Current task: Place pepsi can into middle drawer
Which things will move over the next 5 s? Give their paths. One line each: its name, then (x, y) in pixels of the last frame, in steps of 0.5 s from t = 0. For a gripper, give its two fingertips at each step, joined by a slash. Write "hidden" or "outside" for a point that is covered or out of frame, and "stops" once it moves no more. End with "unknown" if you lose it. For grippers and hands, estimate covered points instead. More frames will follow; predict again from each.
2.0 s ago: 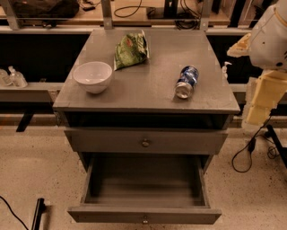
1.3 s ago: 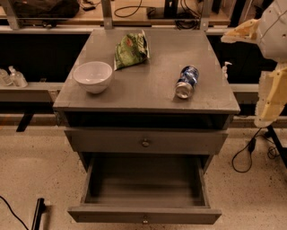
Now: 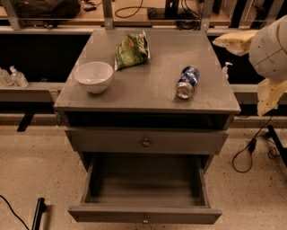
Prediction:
blue pepsi can: (187, 82) (187, 82) (187, 82) (187, 82) (187, 82) (187, 82) (187, 82) (190, 82) (199, 85) (206, 99) (205, 130)
robot gripper with yellow fingers: (213, 42)/(260, 114) (205, 42)/(255, 101) (196, 42)/(249, 87) (178, 54)/(233, 90) (168, 65)/(224, 93) (163, 73)/(215, 94) (171, 84)/(197, 97) (175, 83)/(198, 94) (184, 84)/(204, 100) (189, 95)/(207, 116) (186, 124)/(201, 147)

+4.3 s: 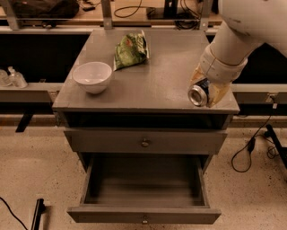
blue pepsi can: (207, 89) (206, 120) (204, 130) (198, 142) (187, 166) (181, 182) (180, 181) (184, 179) (185, 177) (181, 177) (173, 177)
robot gripper with yellow fingers: (191, 85)/(209, 106) (187, 115)/(203, 137) (184, 125)/(199, 147) (181, 134)/(193, 157) (174, 155)/(180, 179) (168, 170)/(172, 194) (168, 169)/(171, 192) (174, 167)/(175, 189) (175, 167)/(176, 188) (170, 166)/(171, 187) (162, 167)/(163, 187)

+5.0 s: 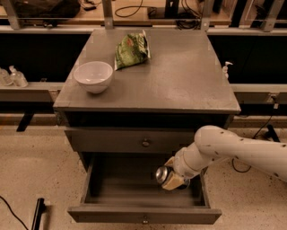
blue pepsi can: (173, 177) (165, 175) (157, 173) (161, 181) (167, 185) (166, 189) (168, 193) (168, 193) (168, 193) (163, 195) (161, 195)
robot gripper with yellow fingers: (162, 167)/(163, 187) (156, 165)/(156, 184) (150, 162)/(148, 181) (155, 171)/(152, 189) (161, 174)/(157, 192) (161, 178)/(157, 196) (161, 181)/(158, 199) (162, 181)/(159, 199) (162, 181)/(158, 199) (159, 177)/(156, 199) (161, 167)/(158, 204)

